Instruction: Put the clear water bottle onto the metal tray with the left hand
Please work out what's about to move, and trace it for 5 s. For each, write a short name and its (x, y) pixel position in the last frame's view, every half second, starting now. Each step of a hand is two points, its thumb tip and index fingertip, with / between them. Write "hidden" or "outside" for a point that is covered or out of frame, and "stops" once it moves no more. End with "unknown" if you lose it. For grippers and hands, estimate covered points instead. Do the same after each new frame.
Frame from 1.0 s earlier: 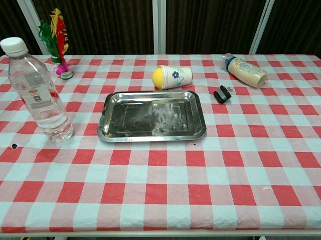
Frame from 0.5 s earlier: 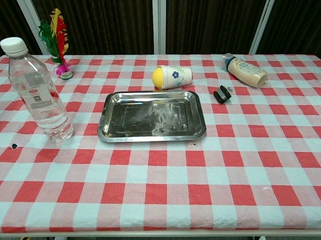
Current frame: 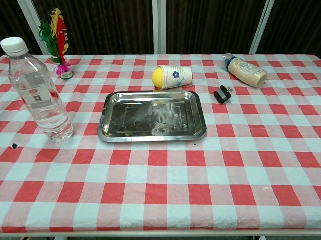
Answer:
clear water bottle: (39, 94) (39, 94) (39, 94) (39, 93) (41, 85) (52, 44) (65, 9) (61, 38) (94, 51) (85, 33) (107, 52)
left robot hand: outside outside (39, 113)/(36, 73) (54, 107)/(49, 76) (59, 89)/(54, 71) (68, 53)/(60, 34) outside (81, 40)/(71, 20) (112, 51)/(103, 31) (102, 33)/(93, 14) (126, 55)/(116, 36)

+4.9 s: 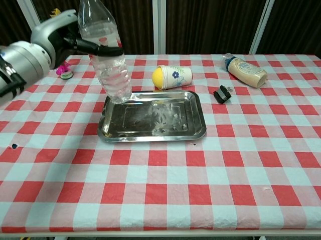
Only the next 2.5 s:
clear water bottle: (104, 49) (118, 66) (126, 76) (130, 79) (134, 79) (134, 79)
left robot hand: (123, 51)/(113, 32) (137, 70)/(127, 51) (143, 80)/(135, 54) (141, 71)/(133, 33) (119, 32)/(113, 1) outside

